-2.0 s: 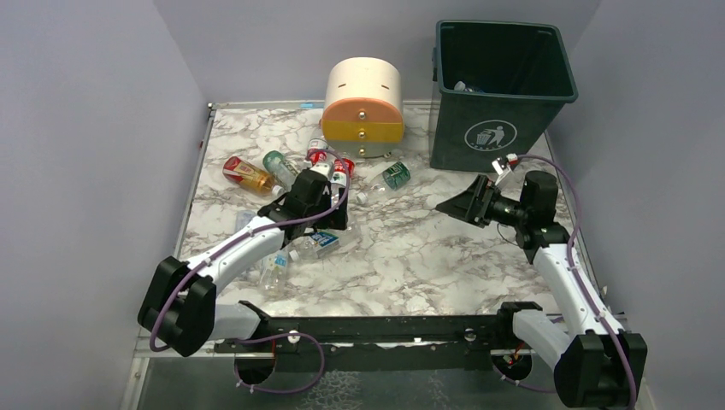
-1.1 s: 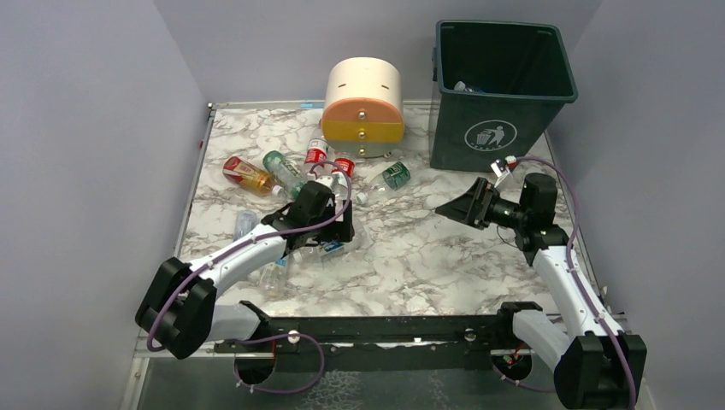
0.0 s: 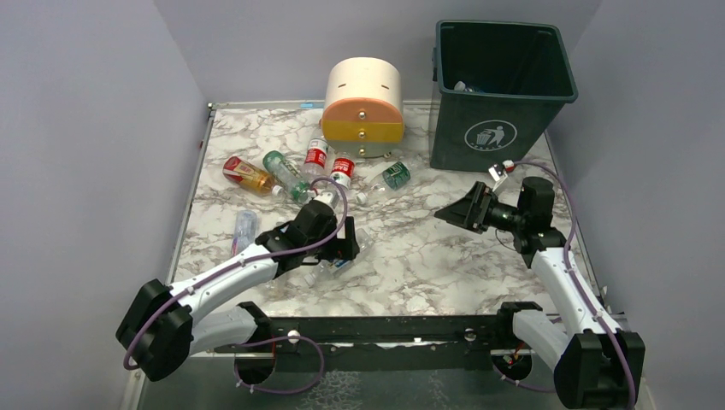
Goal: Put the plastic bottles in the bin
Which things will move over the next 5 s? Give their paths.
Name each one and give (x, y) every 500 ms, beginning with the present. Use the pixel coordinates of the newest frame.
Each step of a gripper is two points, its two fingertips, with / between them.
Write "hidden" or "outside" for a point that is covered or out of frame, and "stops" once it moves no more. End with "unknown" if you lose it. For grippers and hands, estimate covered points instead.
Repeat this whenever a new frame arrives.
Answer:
clear bottle with blue-green label: (339, 259) (343, 263) (348, 267) (351, 268) (353, 266) (362, 257) hidden hidden hidden hidden (404, 246)
robot's left gripper: (329, 248)/(359, 249) (336, 256)/(365, 258) (337, 264)/(367, 267) (339, 275)/(369, 282) (346, 272)/(368, 277) (363, 256)/(385, 262) (384, 257)/(404, 265) (391, 258)/(411, 267) (393, 257)/(413, 267) (397, 255)/(416, 265) (395, 249)/(421, 263)
robot's right gripper: (437, 212)/(448, 218) (436, 215)/(447, 221) (436, 218)/(446, 224) (435, 218)/(446, 224) (435, 219)/(445, 225) (434, 219)/(445, 226) (429, 213)/(439, 221) (413, 217)/(424, 224) (406, 220)/(418, 227) stops

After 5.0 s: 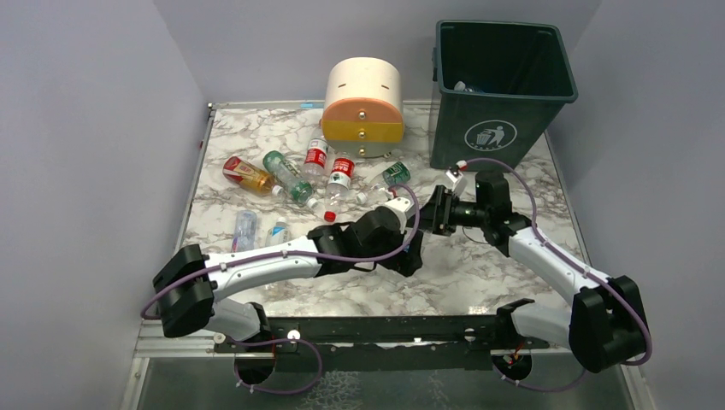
clear bottle with blue-green label: (404, 246) (401, 229) (407, 162) (454, 84) (501, 56) hidden hidden hidden hidden hidden hidden
robot's left gripper: (395, 249)/(421, 263) (378, 231)/(408, 247) (355, 226)/(386, 241) (345, 229)/(377, 242) (343, 231)/(376, 244) (342, 231)/(375, 243) (314, 227)/(348, 230) (275, 222)/(308, 214) (261, 222)/(293, 213) (263, 230)/(295, 222) (264, 234)/(296, 228)
robot's right gripper: (405, 223)/(415, 227) (403, 199)/(413, 202) (401, 136)/(412, 138) (475, 48)/(484, 57) (524, 25)/(529, 44) (520, 33)/(524, 53) (475, 96)/(481, 105) (448, 151)/(456, 160) (446, 161)/(453, 169) (445, 164)/(452, 171) (443, 168)/(449, 175)

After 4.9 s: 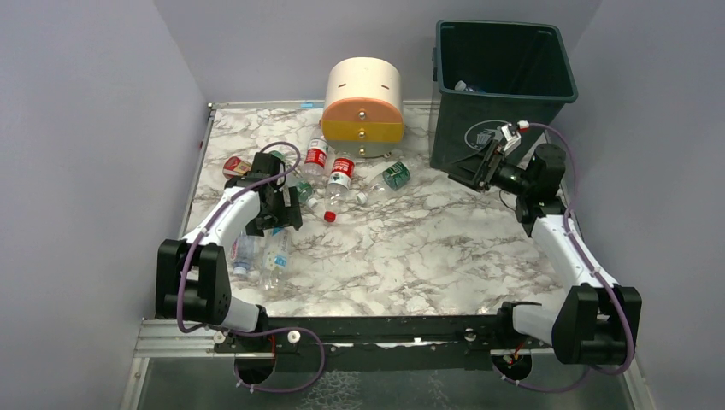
clear bottle with light blue label: (275, 261) (275, 261) (283, 261) (301, 254) (327, 231) (354, 211) (376, 201) (384, 201) (386, 201) (386, 199) (395, 152)
robot's left gripper: (264, 234)/(296, 228) (265, 239)/(297, 234) (278, 245)/(302, 242) (296, 241)/(311, 240) (322, 211)/(337, 210) (348, 191)/(362, 189) (369, 184)/(381, 179) (375, 184)/(387, 179) (367, 190)/(392, 180) (353, 181)/(380, 176) (325, 188)/(353, 188)
robot's right gripper: (443, 167)/(450, 174) (442, 169)/(447, 177) (441, 171)/(446, 179) (441, 172)/(445, 180) (439, 181)/(444, 189) (404, 199)/(416, 199) (377, 210)/(393, 205) (371, 211)/(387, 206) (373, 211)/(386, 208) (375, 212)/(387, 208) (367, 167)/(381, 164)

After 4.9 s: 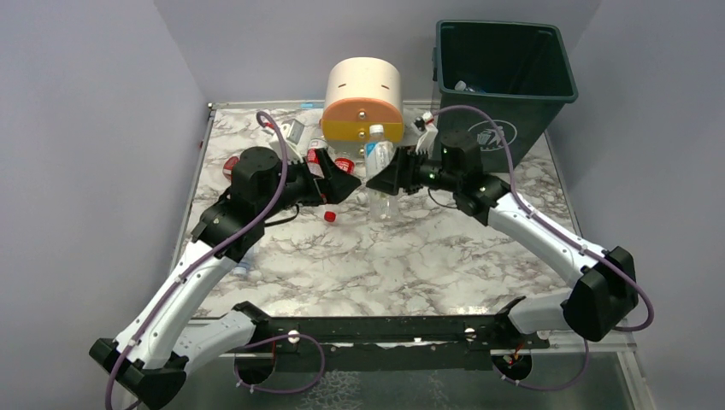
clear bottle with light blue label: (381, 173) (436, 92) (486, 50) (479, 50) (478, 83) (480, 92) stops
robot's left gripper: (332, 182)/(360, 181) (319, 209)/(348, 208) (319, 220)/(347, 220) (315, 237)/(342, 235) (310, 233)/(338, 228) (289, 224)/(321, 214) (250, 210)/(282, 199) (220, 210)/(253, 199) (224, 226)/(255, 215) (231, 238)/(262, 226) (239, 237)/(262, 228)
robot's right gripper: (368, 183)/(382, 180) (405, 101)/(421, 101) (479, 42)/(491, 51) (495, 28)/(510, 42) (489, 47)/(503, 61) (429, 103)/(443, 107) (419, 161)/(431, 164) (420, 184)/(429, 183) (421, 192)/(429, 189) (421, 195)/(428, 193) (421, 199)/(429, 196)

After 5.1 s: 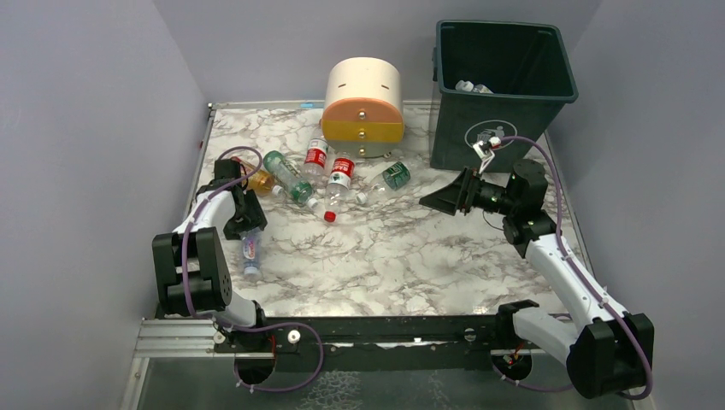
bluish bottle with purple label: (250, 247) (263, 232) (290, 225) (315, 239) (318, 241) (320, 242) (321, 242) (323, 242) stops
robot's left gripper: (242, 236)/(261, 228) (255, 224)/(271, 216) (286, 201)/(300, 193) (311, 226)/(323, 220) (314, 226)/(325, 221) (315, 227)/(327, 221) (316, 227)/(326, 221) (319, 228)/(328, 221) (321, 229)/(329, 222) (322, 226)/(330, 220) (318, 228)/(333, 217)
robot's right gripper: (421, 199)/(429, 196) (420, 199)/(428, 198) (417, 210)/(425, 209) (402, 239)/(411, 236) (393, 247)/(403, 243) (383, 252)/(395, 247) (367, 254)/(379, 247) (337, 253)/(347, 244) (322, 256)/(333, 247) (317, 255)/(326, 250) (318, 255)/(325, 250)

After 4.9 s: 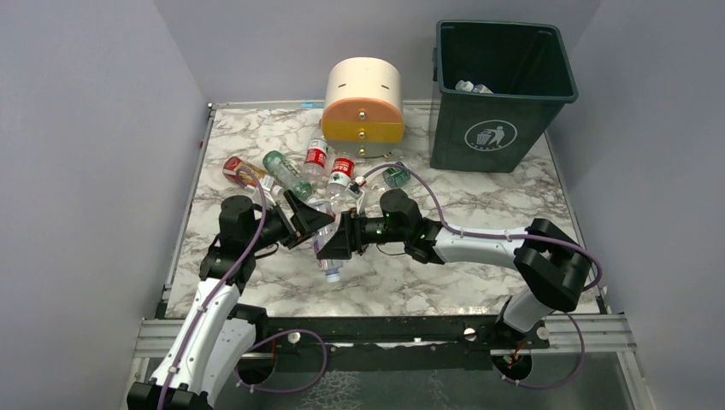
bluish bottle with purple label: (327, 241) (333, 237) (361, 210) (393, 161) (435, 110) (477, 60) (494, 38) (468, 65) (460, 78) stops
robot's left gripper: (319, 229)/(333, 217) (310, 211)/(328, 204) (308, 212)/(326, 205) (309, 213)/(327, 206) (310, 218)/(329, 210) (314, 237)/(333, 228) (319, 238)/(336, 230) (321, 236)/(338, 227) (324, 237)/(341, 229) (328, 212)/(349, 209) (362, 179)/(387, 185)
robot's right gripper: (318, 255)/(325, 250) (323, 250)/(332, 245) (354, 224)/(364, 221) (381, 168)/(393, 165) (458, 68)/(469, 70) (487, 30)/(497, 35) (483, 35)/(494, 40) (479, 44)/(497, 52) (483, 58)/(504, 68) (478, 110)/(494, 115) (463, 152)/(476, 160)

